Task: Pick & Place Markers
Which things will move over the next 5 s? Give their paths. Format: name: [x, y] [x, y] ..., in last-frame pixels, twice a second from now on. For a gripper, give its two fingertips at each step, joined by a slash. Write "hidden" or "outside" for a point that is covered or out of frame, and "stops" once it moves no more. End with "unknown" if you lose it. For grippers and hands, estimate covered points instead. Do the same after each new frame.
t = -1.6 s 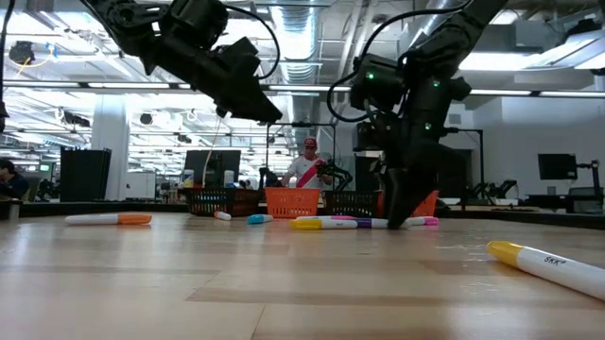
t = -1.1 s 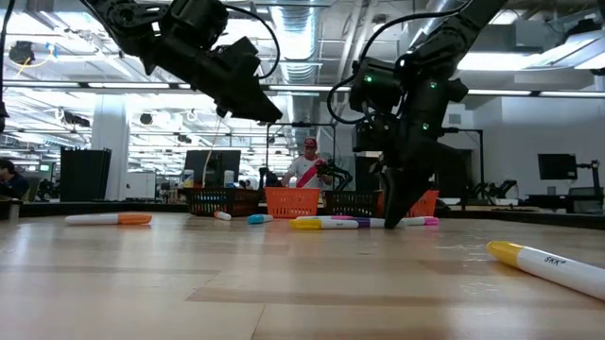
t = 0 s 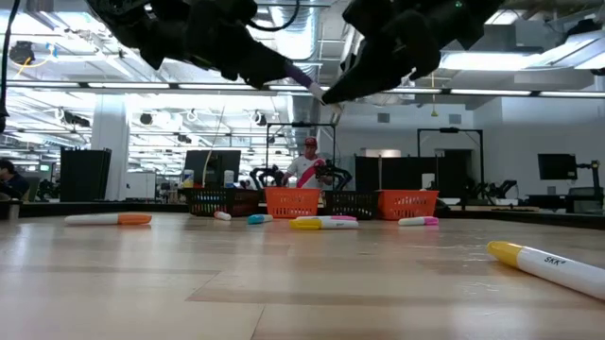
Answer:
white marker with purple cap: [313, 89] [303, 72] [293, 55] [298, 62] [299, 63] [301, 69] [294, 214] [297, 221] stops
robot's left gripper: [296, 71]/[290, 65] [299, 81]/[292, 76] [306, 69]/[299, 64] [308, 50]/[299, 44] [307, 49]/[304, 48] [307, 55]/[305, 54] [309, 69]/[308, 68] [299, 96]/[299, 96] stops
robot's right gripper: [324, 101]/[322, 102] [305, 61]/[304, 62] [304, 74]/[303, 75] [304, 76]/[303, 77] [305, 76]/[304, 77] [309, 83]/[306, 86] [330, 121]/[326, 122] [334, 146]/[328, 149] [306, 201]/[301, 197] [304, 207]/[300, 204] [307, 209]/[304, 206]

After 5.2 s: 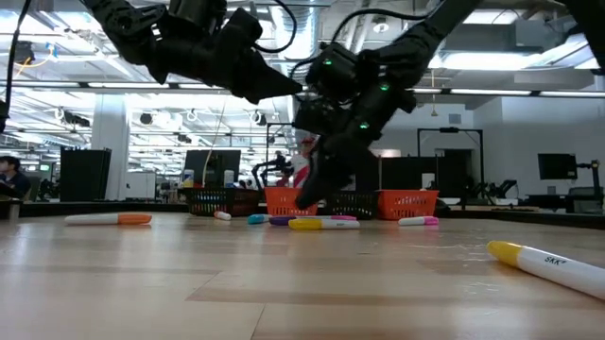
white marker with purple cap: [297, 221] [302, 220] [308, 208] [302, 146] [282, 60] [276, 60] [272, 55] [267, 45] [264, 37] stops
robot's left gripper: [301, 89]/[301, 89] [290, 57]/[289, 57] [284, 53]/[284, 52] [277, 74]/[277, 74] [272, 72]/[268, 70] [282, 72]/[275, 69] [289, 68]/[283, 65] [293, 62]/[286, 59] [292, 61]/[289, 59] [292, 58]/[289, 56] [292, 55]/[288, 53]
robot's right gripper: [301, 209]/[298, 207] [303, 229]/[299, 226] [303, 228]/[302, 227] [302, 163]/[300, 164] [278, 51]/[276, 52] [273, 69]/[272, 69] [266, 57]/[266, 57] [258, 39]/[258, 40] [256, 32]/[256, 32] [257, 33]/[257, 34] [258, 37]/[258, 37]

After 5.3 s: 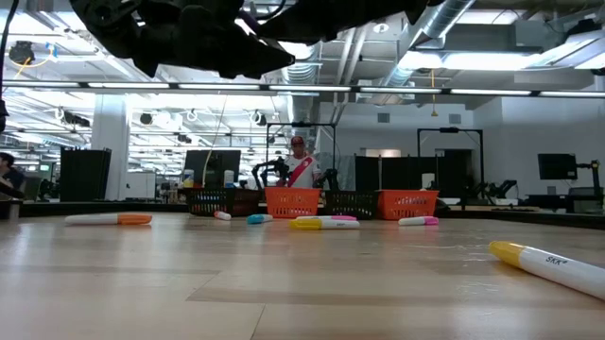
robot's left gripper: [293, 56]/[291, 55] [293, 55]/[291, 54] [294, 50]/[292, 50] [288, 86]/[289, 86] [294, 127]/[296, 126] [294, 139]/[296, 137] [300, 116]/[299, 112] [227, 52]/[221, 48] [202, 48]/[196, 43] [232, 65]/[227, 59] [242, 84]/[238, 78]
robot's right gripper: [259, 38]/[259, 39] [261, 42]/[260, 45] [300, 23]/[293, 30] [345, 60]/[341, 63] [350, 90]/[348, 92] [356, 102]/[354, 104] [401, 129]/[395, 132] [402, 157]/[392, 161] [427, 146]/[410, 152] [483, 165]/[452, 167] [374, 116]/[362, 116]

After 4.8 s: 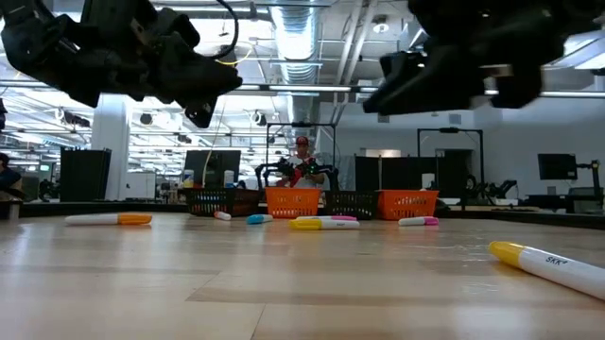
white marker with yellow cap: [554, 268] [554, 268] [554, 268] [516, 261] [478, 253] [441, 246] [387, 238] [344, 231] [342, 231] [339, 231] [335, 223]
robot's left gripper: [240, 81]/[236, 75] [239, 79]/[235, 73] [231, 69]/[226, 61] [217, 52]/[214, 43] [219, 51]/[216, 42] [220, 52]/[217, 44] [227, 78]/[225, 69] [290, 101]/[290, 86] [293, 108]/[294, 93] stops
robot's right gripper: [380, 113]/[366, 111] [485, 122]/[450, 128] [490, 143]/[458, 144] [562, 234]/[516, 232] [541, 262]/[499, 257] [459, 248]/[453, 247] [360, 147]/[355, 145] [347, 132]/[347, 132] [376, 180]/[368, 179] [378, 251]/[355, 246] [364, 245]/[356, 243]

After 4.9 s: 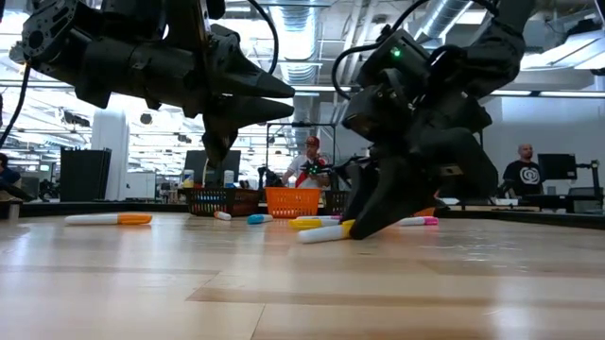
white marker with yellow cap: [337, 231] [331, 189] [331, 149] [316, 119] [298, 112] [291, 114] [286, 116] [290, 124] [292, 136] [290, 140] [286, 143]
robot's left gripper: [293, 110]/[293, 96] [293, 110]/[293, 95] [292, 111]/[293, 95] [286, 120]/[286, 104] [289, 117]/[289, 101] [290, 119]/[290, 104] [291, 123]/[292, 118] [292, 128]/[293, 122] [293, 143]/[294, 138] [288, 146]/[291, 143] [285, 146]/[289, 144]
robot's right gripper: [366, 252]/[353, 249] [357, 207]/[353, 207] [357, 151]/[353, 151] [347, 131]/[343, 130] [321, 120]/[318, 120] [315, 116]/[312, 116] [311, 112]/[308, 112] [314, 117]/[307, 115] [342, 107]/[324, 102] [377, 77]/[365, 74] [387, 97]/[377, 93]

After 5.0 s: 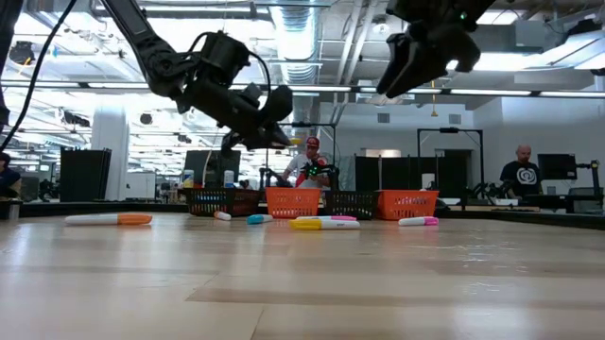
white marker with yellow cap: [286, 143] [292, 146] [298, 149] [302, 152] hidden hidden hidden hidden hidden hidden hidden
white marker with yellow cap: [324, 224] [324, 224] [324, 224] [324, 224] [324, 224] [324, 224] [324, 224] [324, 224] [326, 224] [321, 194] [320, 98]
robot's left gripper: [285, 146]/[289, 144] [283, 144]/[287, 142] [295, 161]/[298, 160] [301, 155]/[305, 153] [300, 155]/[309, 152] [323, 148]/[332, 146] [279, 126]/[285, 121] [263, 146]/[268, 141] [266, 141]/[271, 135] [267, 141]/[272, 135] [284, 121]/[284, 112]
robot's right gripper: [387, 97]/[377, 93] [384, 103]/[378, 100] [384, 103]/[379, 100] [384, 103]/[379, 100] [380, 104]/[376, 103] [373, 115]/[365, 118] [365, 148]/[356, 148] [336, 222]/[326, 218] [331, 233]/[327, 232] [329, 226]/[328, 226] [315, 99]/[314, 100]

